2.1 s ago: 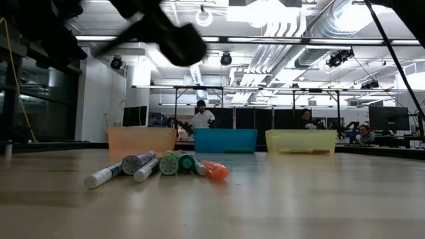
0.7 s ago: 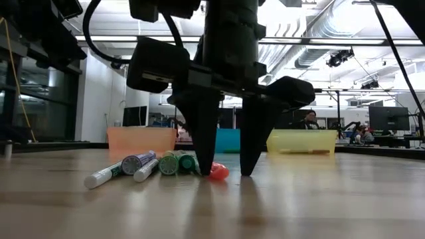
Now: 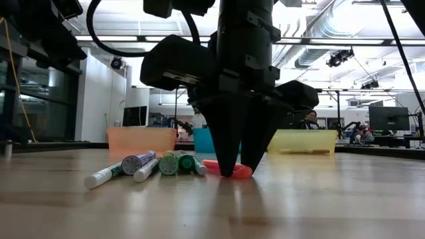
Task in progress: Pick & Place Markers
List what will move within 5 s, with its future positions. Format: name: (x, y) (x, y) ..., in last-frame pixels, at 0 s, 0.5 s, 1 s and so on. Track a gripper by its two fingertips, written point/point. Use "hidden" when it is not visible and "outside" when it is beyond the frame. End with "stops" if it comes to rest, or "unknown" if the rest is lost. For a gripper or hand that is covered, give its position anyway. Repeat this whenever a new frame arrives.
orange highlighter: (226, 169) (227, 168) (224, 165) (208, 121) (197, 91) (190, 83) (196, 87) (210, 97) (219, 101) (216, 105) (213, 116)
grey marker with black cap: (198, 165) (192, 165) (191, 165) (202, 165) (208, 165) (199, 165) (199, 165) (205, 165) (201, 165) (198, 165) (203, 165)
robot's left gripper: (85, 56)/(77, 43) (85, 56)/(77, 43) (85, 56)/(77, 43) (85, 56)/(77, 43) (85, 56)/(77, 44) (86, 57)/(77, 44) (90, 60)/(84, 49) (89, 74)/(89, 65) (91, 76)/(93, 68) (93, 76)/(97, 68) (92, 77)/(97, 69)
robot's right gripper: (237, 206)/(253, 203) (239, 203)/(246, 201) (234, 177)/(239, 176) (215, 123)/(219, 124) (200, 93)/(204, 95) (194, 84)/(197, 85) (200, 89)/(202, 90) (217, 100)/(218, 100) (229, 104)/(229, 104) (217, 106)/(217, 106) (224, 127)/(224, 126)

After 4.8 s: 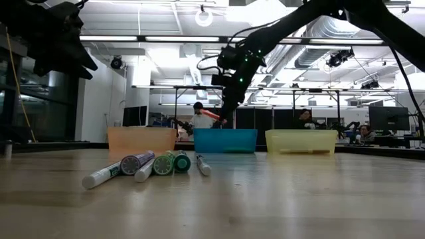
robot's left gripper: (93, 76)/(98, 69) (93, 77)/(98, 69) (92, 77)/(97, 70) (92, 77)/(97, 70) (92, 78)/(97, 70) (90, 78)/(95, 70) (81, 85)/(84, 77) (81, 84)/(83, 77) (81, 84)/(83, 77) (78, 84)/(79, 76) (78, 84)/(79, 76)
robot's right gripper: (219, 119)/(219, 119) (232, 138)/(232, 138) (235, 139)/(235, 138) (235, 131)/(236, 131) (223, 115)/(227, 117) (206, 100)/(214, 112) (184, 92)/(197, 108) (176, 95)/(201, 108) (189, 94)/(220, 103) (194, 102)/(229, 110) (140, 98)/(176, 116)

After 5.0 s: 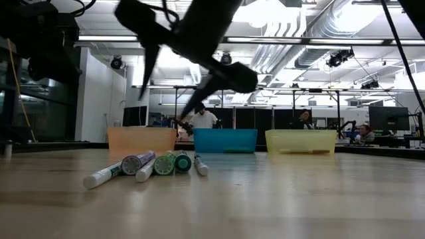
grey marker with black cap: (201, 165) (201, 165) (201, 165) (201, 165) (206, 166) (219, 165) (223, 165) (225, 165) (225, 165) (213, 140) (222, 119)
white marker with green label and cap: (108, 173) (109, 173) (109, 173) (110, 173) (71, 174) (31, 174) (12, 170) (1, 168) (1, 168) (10, 170) (25, 172)
purple marker: (137, 163) (138, 163) (138, 163) (139, 163) (114, 163) (88, 163) (97, 163) (95, 163) (102, 163) (95, 163) (90, 163)
slim white marker: (146, 170) (147, 170) (147, 170) (147, 170) (129, 170) stops
light green marker: (164, 163) (165, 163) (165, 163) (165, 163) (150, 163) stops
marker with dark green cap: (183, 162) (183, 162) (183, 162) (183, 162) (174, 162) (168, 163) stops
robot's right gripper: (140, 98)/(176, 116) (150, 94)/(185, 110) (182, 126)/(218, 134) (191, 152)/(229, 156) (203, 165)/(242, 166) (212, 181)/(253, 179) (227, 182)/(244, 181) (234, 182)/(236, 182) (232, 178)/(234, 178) (219, 144)/(220, 144) (223, 116)/(224, 116)

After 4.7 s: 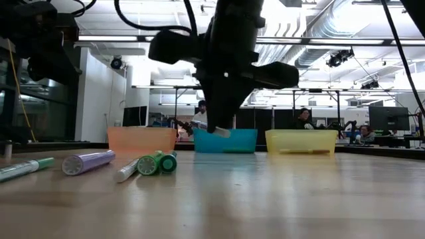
grey marker with black cap: (207, 127) (232, 114) (256, 101) (275, 111) (294, 120) hidden hidden hidden hidden hidden hidden
white marker with green label and cap: (15, 171) (32, 173) (49, 174) (45, 173) stops
purple marker: (88, 163) (91, 163) (94, 163) (95, 163) stops
robot's right gripper: (216, 133)/(217, 133) (239, 109)/(240, 109) (269, 100)/(270, 100) (285, 103)/(286, 102) (300, 109)/(300, 109) (324, 125)/(324, 125) (302, 133)/(301, 132) (300, 136)/(299, 134) (303, 134)/(304, 130) (275, 116)/(278, 113) (235, 82)/(241, 82)

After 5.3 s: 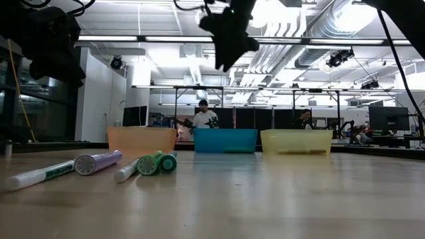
robot's left gripper: (83, 84)/(86, 77) (83, 84)/(85, 77) (77, 76)/(73, 64) (77, 100)/(80, 89) (76, 107)/(86, 93) (73, 119)/(94, 105) (68, 127)/(91, 118) (38, 144)/(67, 135) (27, 138)/(68, 130) (21, 170)/(68, 166) outside/(39, 185)
robot's right gripper: (218, 69)/(224, 71) (192, 41)/(201, 47) (202, 25)/(213, 32) (245, 42)/(256, 43) (279, 85)/(287, 84) (308, 84)/(313, 85) (327, 89)/(332, 92) (333, 88)/(336, 91) (334, 89)/(331, 89) stops

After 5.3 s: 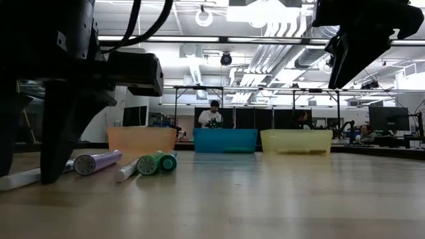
white marker with green label and cap: (40, 174) (40, 174) (47, 173) (54, 172) (112, 122) (187, 60) (234, 13) hidden hidden (266, 20) (274, 58)
purple marker: (98, 163) (98, 163) (104, 163) (111, 163) (107, 163) (105, 163) (109, 163) (110, 163) (109, 163) (108, 163) (102, 163)
robot's left gripper: outside/(36, 200) (18, 198)/(51, 199) (41, 197)/(45, 196) (58, 175)/(62, 175) (94, 128)/(97, 128) (185, 60)/(187, 59) (249, 9)/(250, 7) (254, 6)/(256, 5) (254, 6)/(255, 5) (220, 17)/(221, 16) (150, 39)/(151, 39)
robot's right gripper: (337, 89)/(332, 89) (339, 89)/(333, 90) (340, 89)/(334, 90) (341, 89)/(335, 90) (331, 80)/(325, 84) (295, 37)/(289, 48) outside/(261, 12) outside/(250, 2) outside (259, 8)/(258, 11) (267, 58)/(266, 59)

